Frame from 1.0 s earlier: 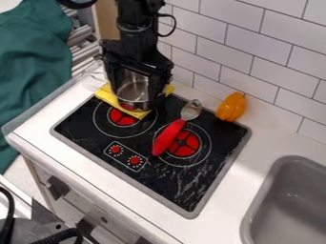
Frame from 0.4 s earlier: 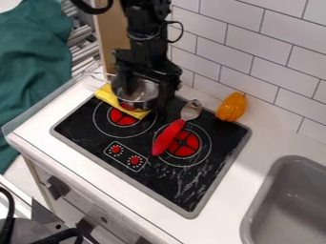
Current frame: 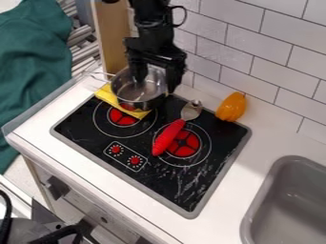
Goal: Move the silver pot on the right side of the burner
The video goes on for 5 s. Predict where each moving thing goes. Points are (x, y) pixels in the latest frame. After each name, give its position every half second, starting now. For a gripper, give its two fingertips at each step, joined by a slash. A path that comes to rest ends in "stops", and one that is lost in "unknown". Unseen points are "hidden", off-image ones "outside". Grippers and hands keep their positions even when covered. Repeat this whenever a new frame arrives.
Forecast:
silver pot with wire handle: (137, 90) (137, 90) (137, 90) (137, 90) (134, 89) (131, 84) (118, 76) (97, 96) (91, 111) (111, 110) (166, 122)
black robot gripper: (139, 83)/(172, 93) (137, 88)/(167, 99) (140, 93)/(166, 102) (144, 98)/(164, 104) (148, 100)/(160, 105) (149, 96)/(157, 99) (138, 87)/(145, 90) (118, 109)/(125, 111) (114, 127)/(121, 129) (134, 130)/(141, 133) (185, 145)/(192, 148)

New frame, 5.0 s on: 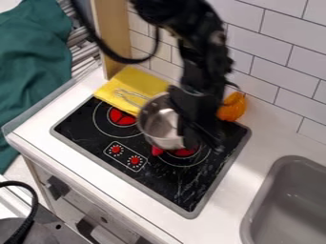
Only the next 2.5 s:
silver pot with wire handle: (166, 122) (192, 131) (196, 133) (188, 135) (190, 134) (197, 136)
black robot gripper: (185, 145)/(192, 148) (212, 155)/(218, 159) (217, 159)/(223, 163) (210, 157)/(217, 160) (212, 156)/(219, 160) (219, 157)/(225, 160)

